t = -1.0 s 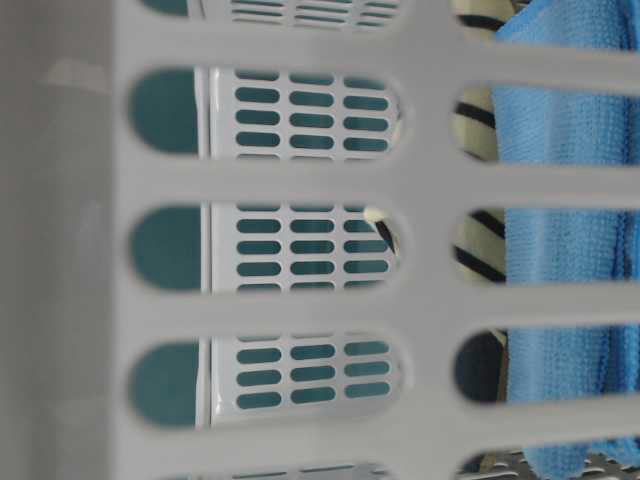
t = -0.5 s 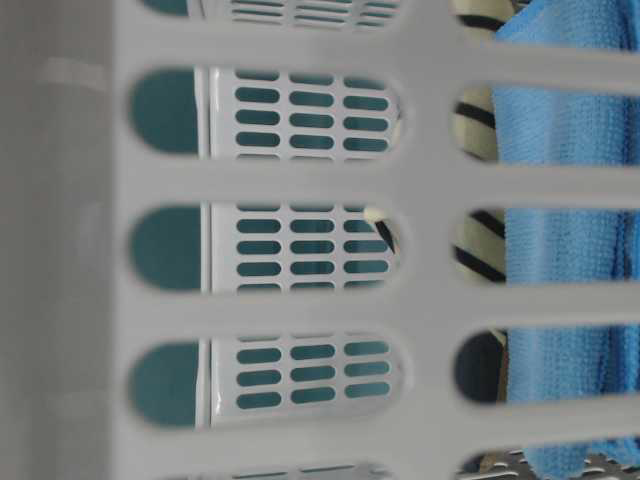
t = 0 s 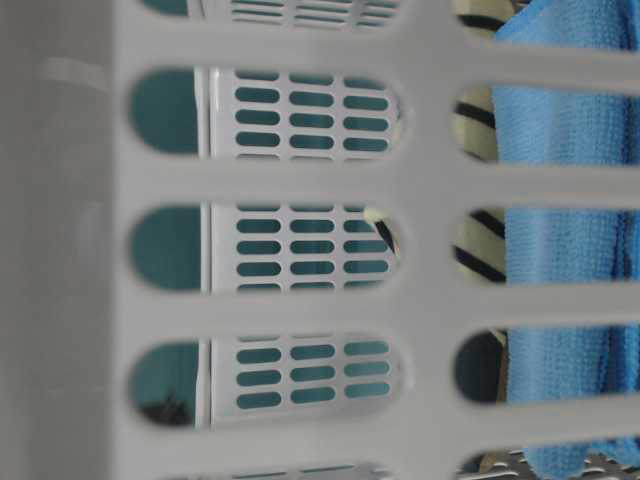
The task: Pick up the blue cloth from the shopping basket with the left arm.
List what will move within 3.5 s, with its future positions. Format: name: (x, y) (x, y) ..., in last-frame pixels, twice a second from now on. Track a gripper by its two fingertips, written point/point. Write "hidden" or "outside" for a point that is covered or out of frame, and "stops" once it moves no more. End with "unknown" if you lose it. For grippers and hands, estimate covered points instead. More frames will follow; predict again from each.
blue cloth: (574, 236) (574, 236) (572, 230) (568, 200) hidden hidden hidden hidden
black robot gripper: (170, 397)/(183, 407) (371, 233)/(378, 254) (636, 228)/(638, 255) (600, 222)/(607, 244) outside outside outside outside

